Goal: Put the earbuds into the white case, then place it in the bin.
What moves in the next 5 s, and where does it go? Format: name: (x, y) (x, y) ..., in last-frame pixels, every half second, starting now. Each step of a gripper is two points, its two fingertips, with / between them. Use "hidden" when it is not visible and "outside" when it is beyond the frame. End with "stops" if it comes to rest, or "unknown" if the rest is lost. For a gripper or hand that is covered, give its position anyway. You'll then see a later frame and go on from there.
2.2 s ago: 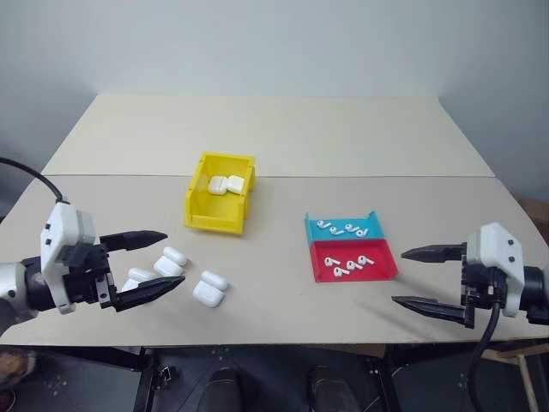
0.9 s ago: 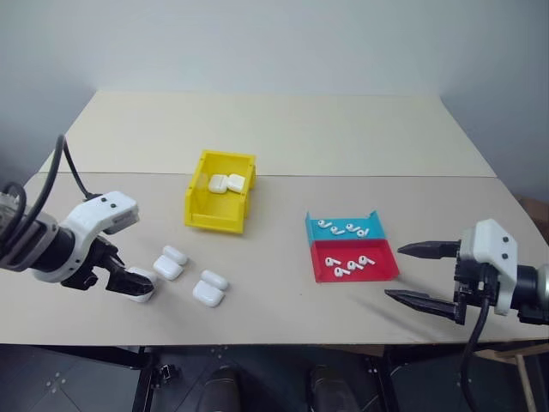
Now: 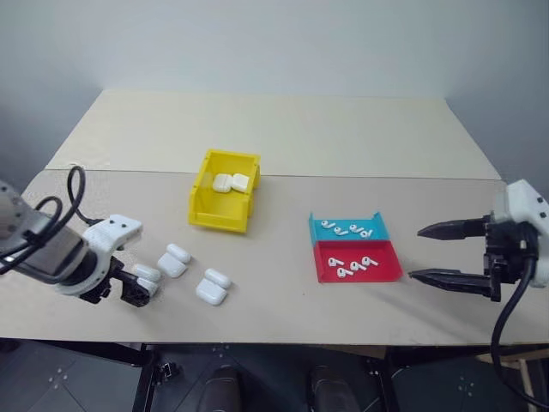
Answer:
white earbud case: (143, 281) (143, 282) (149, 279) (127, 267) (159, 246) (241, 221) (280, 219) (282, 232) stops
left gripper: (137, 278)/(148, 301) (153, 274)/(161, 296) (158, 275)/(165, 296) (128, 263)/(142, 286) (159, 239)/(174, 268) (245, 212)/(254, 248) (285, 208)/(293, 249) (287, 218)/(295, 262) stops
right gripper: (417, 233)/(408, 274) (423, 235)/(416, 275) (429, 236)/(422, 276) (417, 232)/(410, 273) (402, 230)/(394, 266) (392, 232)/(386, 261) (379, 240)/(374, 263) (370, 246)/(367, 266) (366, 250)/(366, 266) (365, 252)/(366, 265) (364, 254)/(365, 263)

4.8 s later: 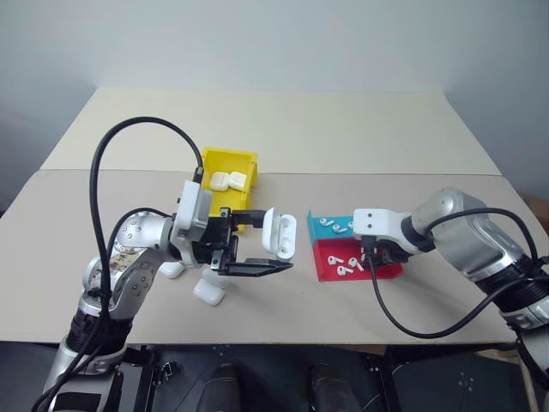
white earbud case: (280, 234) (280, 235) (287, 219) (307, 202) (309, 203) (306, 201) (304, 198) (283, 191) (276, 189) stops
white earbud: (367, 258) (366, 257) (361, 185) (323, 175) (311, 182) (309, 184) (310, 187) (289, 180) (282, 178) (278, 180) (276, 179)
white earbud: (355, 226) (355, 226) (354, 226) (355, 226) (353, 226) (353, 225) (352, 225) (349, 224) (350, 224) (347, 223) (343, 222)
left gripper: (285, 221)/(293, 264) (285, 221)/(293, 265) (293, 207)/(301, 251) (311, 195)/(321, 234) (312, 197)/(323, 238) (310, 195)/(320, 234) (308, 191)/(318, 230) (288, 183)/(299, 222) (281, 181)/(293, 219) (278, 183)/(291, 221) (276, 182)/(290, 220)
right gripper: (364, 254)/(365, 264) (364, 253)/(365, 261) (358, 180)/(353, 190) (319, 170)/(315, 181) (307, 176)/(302, 188) (332, 155)/(323, 174) (365, 128)/(350, 156) (359, 172)/(355, 192) (344, 209)/(349, 221) (345, 219)/(351, 229) (341, 220)/(346, 228)

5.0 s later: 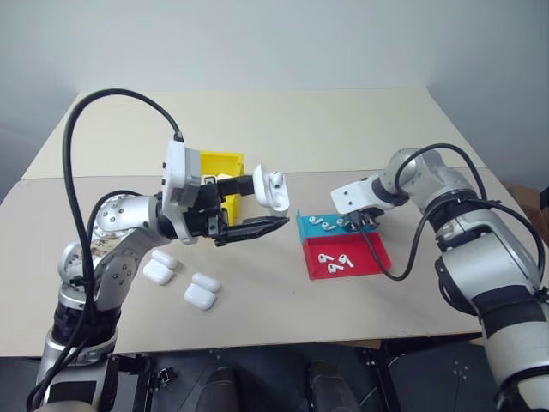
white earbud case: (272, 191) (270, 192) (270, 193) (280, 187) (298, 180) (297, 180) (299, 179) (311, 179) (315, 182) (296, 175) (250, 158)
white earbud: (276, 179) (275, 181) (275, 181) (285, 176) (303, 170) (303, 168) (305, 167) (316, 169) (321, 170) hidden hidden
white earbud: (343, 222) (343, 222) (345, 217) (339, 185) (314, 166) (304, 179) (306, 183) (317, 184) (323, 184) hidden hidden
left gripper: (276, 182)/(290, 220) (275, 184)/(288, 221) (275, 184)/(288, 222) (285, 179)/(298, 216) (302, 175)/(315, 210) (301, 175)/(313, 210) (303, 173)/(314, 209) (313, 173)/(324, 206) (318, 173)/(328, 205) (296, 166)/(309, 195) (245, 152)/(266, 175)
right gripper: (341, 220)/(346, 228) (341, 221)/(344, 227) (342, 214)/(344, 222) (337, 181)/(334, 192) (311, 161)/(306, 175) (303, 172)/(296, 190) (316, 164)/(304, 196) (333, 138)/(330, 145) (301, 154)/(300, 159) (327, 163)/(327, 167) (353, 169)/(353, 174)

